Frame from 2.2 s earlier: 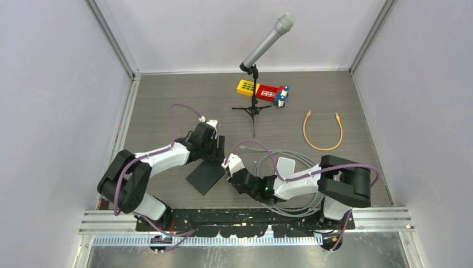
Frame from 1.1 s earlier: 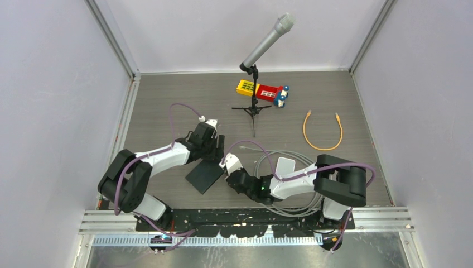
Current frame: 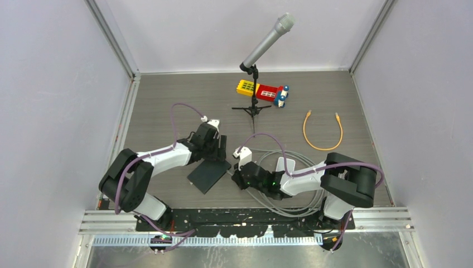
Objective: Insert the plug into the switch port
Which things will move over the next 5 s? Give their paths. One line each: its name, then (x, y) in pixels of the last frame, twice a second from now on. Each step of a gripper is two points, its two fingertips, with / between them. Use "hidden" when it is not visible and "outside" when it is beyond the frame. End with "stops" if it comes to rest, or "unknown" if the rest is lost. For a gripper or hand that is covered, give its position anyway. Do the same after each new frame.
black network switch: (209, 173) (210, 173) (209, 172) (209, 171) (210, 169) (210, 167) (211, 171) (215, 172) (218, 167) (218, 164) (209, 162)
robot's left gripper: (212, 155)/(226, 157) (213, 155)/(227, 157) (213, 154)/(228, 156) (213, 153)/(227, 155) (213, 152)/(228, 154) (212, 150)/(227, 152) (214, 152)/(229, 153) (209, 142)/(227, 143) (198, 146)/(217, 146) (189, 147)/(210, 146) (187, 150)/(207, 148)
robot's right gripper: (234, 175)/(234, 175) (234, 176)/(234, 176) (234, 174)/(234, 174) (233, 173)/(233, 173) (232, 172)/(232, 172) (231, 170)/(231, 170) (235, 173)/(235, 173) (239, 173)/(239, 173) (240, 164)/(240, 164) (245, 163)/(245, 163) (224, 163)/(238, 154)

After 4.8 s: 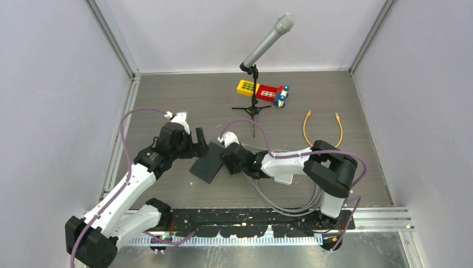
robot's left gripper: (187, 148)/(207, 147) (186, 151)/(206, 150) (189, 154)/(209, 153) (196, 162)/(213, 160) (194, 162)/(212, 161) (194, 163)/(212, 162) (194, 164)/(211, 163) (198, 161)/(215, 160) (200, 161)/(217, 161) (199, 156)/(216, 155) (197, 156)/(214, 155)
robot's right gripper: (230, 165)/(237, 159) (237, 154)/(252, 145) (288, 137)/(305, 137) (294, 127)/(310, 130) (296, 121)/(306, 123) (299, 123)/(306, 125) (297, 122)/(312, 126) (282, 152)/(298, 156) (278, 158)/(296, 163) (274, 158)/(292, 161) (273, 159)/(291, 162)

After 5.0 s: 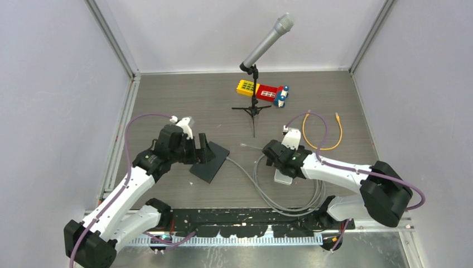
small white box: (285, 170) (285, 170) (284, 170) (282, 159) (246, 163) (233, 186) stops
robot's left gripper: (197, 156)/(214, 155) (199, 159)/(216, 159) (201, 159)/(217, 160) (196, 158)/(213, 157) (168, 147)/(189, 142) (159, 156)/(181, 149) (158, 157)/(180, 150) (191, 159)/(207, 158) (225, 166)/(232, 168) (230, 175)/(230, 175) (223, 180)/(223, 180)
robot's right gripper: (274, 159)/(292, 162) (279, 166)/(297, 171) (276, 167)/(294, 171) (274, 157)/(291, 156) (241, 171)/(246, 156) (232, 195)/(227, 180) (231, 192)/(228, 174) (236, 188)/(251, 177) (243, 193)/(248, 191) (248, 195)/(249, 194) (249, 193)/(250, 193)

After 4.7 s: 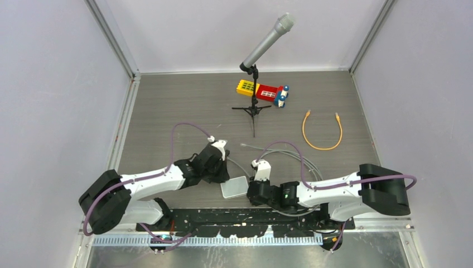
black network switch: (209, 162) (209, 162) (209, 162) (209, 162) (209, 162) (206, 159) (201, 154) (199, 153) stops
small white box: (234, 187) (232, 187) (227, 191) (227, 192) (225, 192) (222, 183) (219, 168) (220, 174) (223, 186) stops
robot's left gripper: (228, 177)/(228, 177) (222, 181)/(222, 181) (217, 184)/(218, 184) (212, 186)/(212, 186) (214, 189)/(214, 189) (217, 181)/(218, 181) (208, 165)/(209, 165) (209, 170)/(209, 170) (216, 178)/(216, 178) (208, 185)/(208, 185) (207, 185)/(207, 185)
robot's right gripper: (248, 195)/(249, 195) (249, 186)/(249, 186) (237, 178)/(237, 178) (246, 189)/(247, 188) (239, 196)/(240, 195) (237, 181)/(237, 180) (227, 165)/(227, 164) (228, 176)/(228, 176) (236, 189)/(237, 189) (239, 186)/(241, 186) (236, 188)/(237, 188)

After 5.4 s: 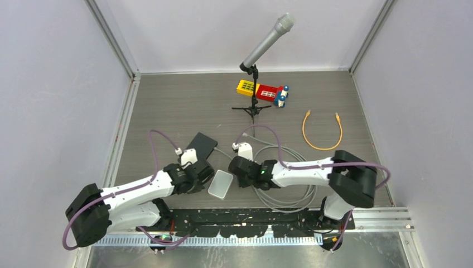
coiled grey ethernet cable: (274, 175) (274, 175) (274, 175) (274, 175) (274, 175) (276, 174) (279, 171) (283, 169) (284, 168) (287, 161) (285, 164)
robot's left gripper: (196, 186)/(197, 186) (189, 176)/(189, 176) (189, 177)/(190, 177) (188, 175)/(188, 175) (191, 174)/(193, 173) (206, 160)/(209, 160) (211, 154)/(213, 154) (216, 153)/(218, 153) (229, 152)/(231, 153) (241, 161)/(242, 161) (226, 156)/(227, 157)
robot's right gripper: (239, 179)/(241, 179) (262, 142)/(281, 136) (257, 146)/(268, 133) (256, 138)/(262, 130) (258, 136)/(259, 136) (276, 116)/(277, 115) (299, 95)/(301, 94) (312, 78)/(314, 78) (323, 55)/(324, 54) outside (307, 81)/(308, 80)

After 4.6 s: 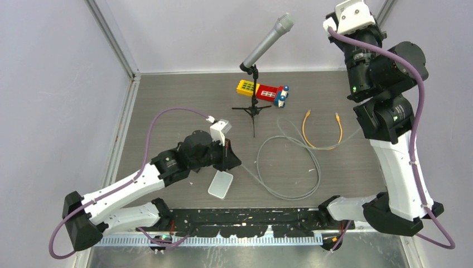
coiled grey ethernet cable: (288, 158) (283, 166) (278, 174) (274, 182) (272, 184) (271, 190) (271, 195) stops
robot's left gripper: (240, 161)/(241, 161) (220, 153)/(221, 154) (220, 147)/(221, 148) (231, 150)/(232, 151) (230, 149)/(231, 151) (230, 148)/(232, 150) (229, 148)/(231, 150) (222, 148)/(223, 150) (222, 155)/(223, 156) (235, 164)/(238, 171) (241, 170)/(243, 175)
robot's right gripper: (354, 2)/(356, 1) (294, 105)/(294, 104) (274, 145)/(274, 144) (273, 155)/(274, 153) (269, 155)/(269, 153) (259, 159)/(259, 158) (246, 186)/(246, 185) stops

